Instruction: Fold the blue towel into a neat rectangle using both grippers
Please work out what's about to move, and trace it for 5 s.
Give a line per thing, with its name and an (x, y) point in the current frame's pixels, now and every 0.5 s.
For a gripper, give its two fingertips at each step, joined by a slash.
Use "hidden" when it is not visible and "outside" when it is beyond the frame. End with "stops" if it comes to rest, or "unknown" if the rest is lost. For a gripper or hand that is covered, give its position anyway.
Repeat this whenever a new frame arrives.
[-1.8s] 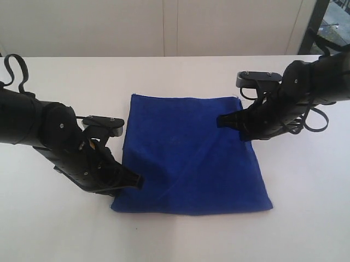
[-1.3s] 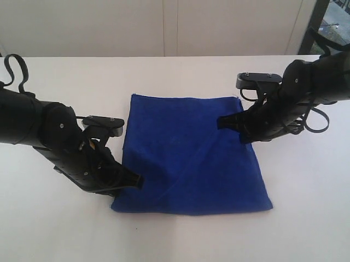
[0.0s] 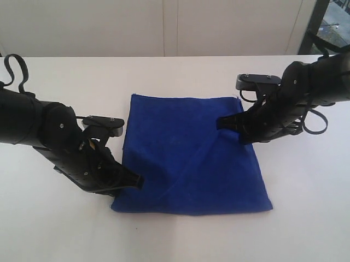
robot's right gripper: (241, 141)/(241, 141) (248, 145)/(248, 145) (254, 148)/(254, 148) (254, 153)/(256, 152) (257, 151)/(271, 150) (249, 183)/(263, 182) (253, 191)/(266, 189) (261, 194)/(262, 194) (272, 194)/(272, 194) (258, 191)/(271, 189) (261, 196)/(266, 195)

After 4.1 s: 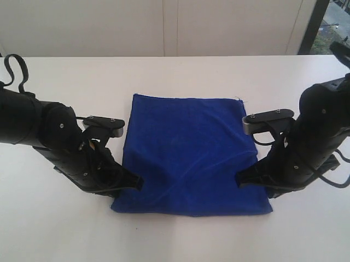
blue towel: (190, 159) (190, 159) (191, 159) (192, 160) (193, 162) (193, 162) (193, 162) (193, 162) (193, 163) (190, 168) (189, 169)
robot's left gripper: (116, 192)/(118, 192) (116, 192)/(118, 192) (116, 192)/(118, 192) (116, 192)/(118, 192) (116, 192)/(118, 192) (113, 195)/(115, 196) (120, 170)/(122, 170) (136, 177)/(138, 178) (131, 195)/(133, 196) (124, 206)/(126, 206) (117, 157)/(119, 158)
robot's right gripper: (270, 193)/(270, 193) (257, 192)/(271, 191) (262, 193)/(264, 193) (272, 205)/(272, 205) (275, 212)/(275, 212) (265, 204)/(280, 202) (254, 156)/(255, 156) (254, 165)/(254, 165) (256, 170)/(256, 170) (256, 170)/(257, 170) (261, 161)/(261, 161)

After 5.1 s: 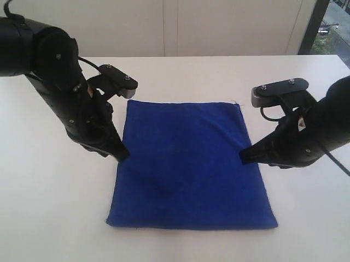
blue towel: (189, 169) (189, 169) (189, 169) (189, 169) (189, 169) (188, 171) (185, 176) (183, 166) (185, 151) (184, 144) (185, 137)
robot's left gripper: (108, 151)/(110, 152) (105, 215)/(105, 217) (112, 207)/(115, 229) (114, 211)/(116, 238) (114, 217)/(115, 240) (114, 225)/(114, 228) (106, 232)/(105, 236) (113, 203)/(114, 207) (119, 141)/(121, 144) (122, 118)/(124, 120) (126, 100)/(129, 102)
robot's right gripper: (269, 160)/(269, 160) (266, 201)/(266, 200) (263, 233)/(264, 211) (262, 230)/(262, 203) (263, 238)/(263, 212) (263, 226)/(263, 225) (264, 227)/(264, 226) (258, 194)/(258, 193) (258, 134)/(258, 133) (239, 115)/(239, 114) (232, 104)/(232, 103)

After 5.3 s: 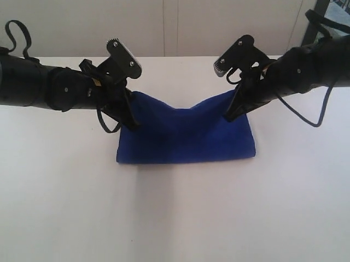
blue towel: (186, 132) (185, 127) (184, 128) (185, 129) (185, 129) (185, 129) (185, 129) (185, 129) (184, 128) (181, 127) (178, 128)
robot's left gripper: (133, 96)/(135, 98) (132, 92)/(134, 94) (132, 91)/(135, 94) (125, 87)/(141, 101) (126, 95)/(129, 97) (130, 83)/(132, 83) (128, 91)/(139, 91) (127, 102)/(139, 101) (132, 95)/(134, 94) (124, 94)/(125, 93) (123, 95)/(125, 95)
robot's right gripper: (237, 96)/(238, 96) (235, 91)/(235, 91) (232, 95)/(233, 94) (226, 98)/(239, 87) (252, 96)/(253, 95) (237, 84)/(237, 84) (233, 92)/(233, 92) (233, 93)/(233, 93) stops

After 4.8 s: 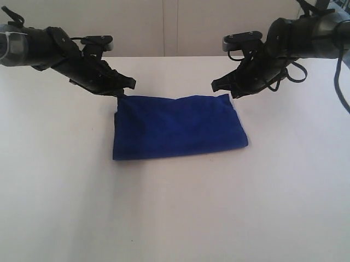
robot's left gripper: (123, 94)/(125, 94) (123, 101)/(124, 101) (123, 106)/(125, 106) (123, 106)/(125, 106) (123, 106)/(125, 106) (122, 102)/(124, 102) (110, 94)/(123, 94) (142, 107)/(143, 107) (142, 122)/(143, 122) (141, 103)/(142, 104) (139, 118)/(140, 118)
robot's right gripper: (233, 95)/(233, 95) (227, 97)/(227, 97) (221, 100)/(230, 100) (227, 101)/(227, 101) (230, 103)/(231, 103) (228, 91)/(237, 90) (232, 112)/(233, 112) (227, 130)/(227, 130) (238, 152)/(238, 152) (230, 101)/(230, 101) (223, 118)/(223, 118)

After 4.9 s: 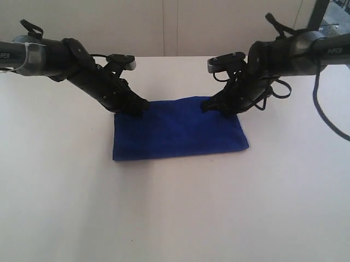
robot's left gripper: (140, 115)/(141, 115) (138, 114)/(139, 114) (136, 103)/(138, 103) (136, 110)/(137, 110) (136, 84)/(137, 85) (138, 109)/(139, 109) (137, 132)/(138, 132) (108, 137)/(124, 137) (110, 142)/(128, 141) (114, 144)/(129, 142) (119, 148)/(121, 148)
robot's right gripper: (223, 114)/(223, 114) (226, 108)/(226, 108) (216, 89)/(216, 89) (218, 103)/(218, 103) (222, 81)/(222, 81) (238, 106)/(238, 106) (247, 137)/(247, 137) stops

